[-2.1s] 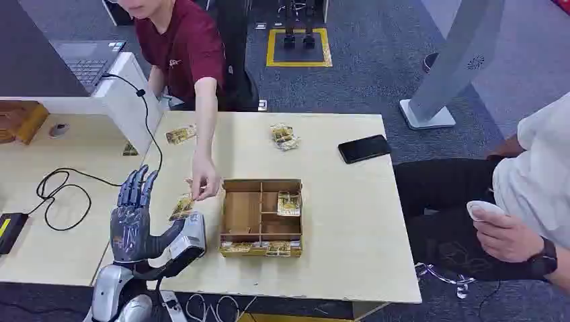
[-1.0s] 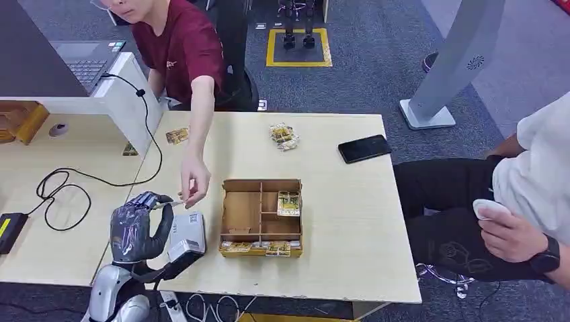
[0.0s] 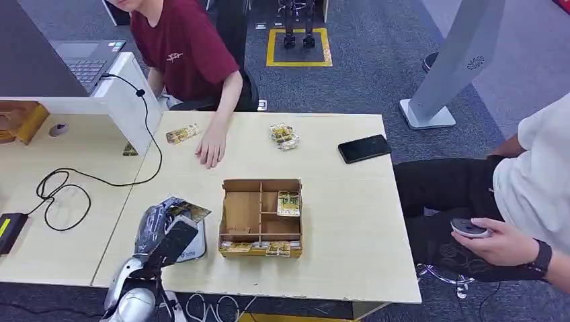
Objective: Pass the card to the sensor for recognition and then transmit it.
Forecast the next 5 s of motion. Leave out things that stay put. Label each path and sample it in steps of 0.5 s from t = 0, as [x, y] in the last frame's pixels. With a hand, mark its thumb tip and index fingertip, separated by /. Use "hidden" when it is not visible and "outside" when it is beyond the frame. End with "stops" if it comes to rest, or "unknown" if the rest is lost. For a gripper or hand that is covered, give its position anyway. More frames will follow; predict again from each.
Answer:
yellow printed card: [190, 211] [190, 222] [187, 231] [173, 229] [172, 222] [168, 181] [154, 162] [148, 152] [149, 149] [151, 125] [146, 45]
white handheld controller: [471, 229] [459, 245] [450, 257] [449, 258] [485, 210] [474, 196] [448, 190] [448, 191] [451, 192] [489, 186] [524, 174]
robot hand: [183, 216]/[182, 204] [184, 226]/[182, 214] [181, 233]/[179, 222] [167, 233]/[164, 223] [166, 225]/[163, 215] [162, 184]/[155, 174] [148, 166]/[142, 157] [143, 156]/[142, 148] [146, 153]/[146, 145] [163, 163]/[134, 123] [223, 225]/[213, 174]
left hand of person in maroon: [197, 154]/[201, 163] [198, 154]/[201, 163] [199, 155]/[201, 164] [199, 155]/[202, 164] [199, 155]/[202, 164] [197, 151]/[199, 160] [186, 138]/[187, 144] [159, 137]/[162, 149] [157, 143]/[155, 153] [161, 125]/[157, 133] [155, 55]/[145, 58]
hand of person in white: [472, 221]/[452, 234] [459, 236]/[442, 250] [449, 248]/[434, 263] [448, 250]/[434, 266] [485, 198]/[467, 212] [472, 183]/[458, 196] [450, 184]/[434, 189] [450, 185]/[434, 189] [449, 181]/[435, 193] [486, 180]/[472, 181] [517, 165]/[515, 181]

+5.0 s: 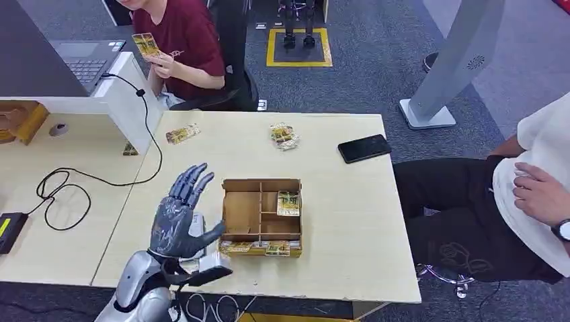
yellow printed card: [146, 45] [143, 33] [143, 19] [156, 34] [185, 104] [176, 137] [172, 140] stops
yellow printed card: [236, 246] [236, 246] [236, 246] [236, 246] [236, 246] [236, 246] [236, 246] [239, 245] [242, 241] [235, 217] [218, 170]
white handheld controller: [524, 174] [500, 187] [475, 194] [465, 196] [463, 196] [467, 192] [466, 193] [468, 191] [499, 170] [519, 148] [462, 166]
robot hand: [223, 225]/[213, 174] [243, 275]/[248, 229] [240, 279]/[249, 238] [237, 271]/[250, 231] [235, 263]/[242, 220] [235, 260]/[239, 214] [241, 259]/[243, 214] [243, 254]/[245, 223] [242, 244]/[245, 235] [237, 219]/[241, 211] [220, 172]/[223, 164]
left hand of person in maroon: [155, 55]/[145, 58] [152, 37]/[145, 43] [153, 27]/[148, 29] [166, 40]/[158, 41] [187, 94]/[184, 91] [177, 112]/[181, 117] [188, 54]/[184, 55] [193, 21]/[182, 18] [184, 26]/[171, 19] [172, 37]/[157, 32] [166, 57]/[151, 57]
right hand of person in maroon: outside outside outside [167, 107]/[162, 111] [167, 107]/[162, 111] [167, 106]/[162, 110] [168, 106]/[163, 110] [168, 106]/[164, 110] outside [68, 31]/[52, 30] [77, 44]/[52, 41]
hand of person in white: [517, 165]/[515, 181] [490, 176]/[490, 190] [476, 189]/[460, 189] [466, 191]/[451, 192] [464, 191]/[449, 193] [469, 187]/[453, 187] [471, 188]/[453, 191] [476, 187]/[453, 191] [506, 166]/[483, 167] [521, 143]/[502, 145] [464, 160]/[445, 166]

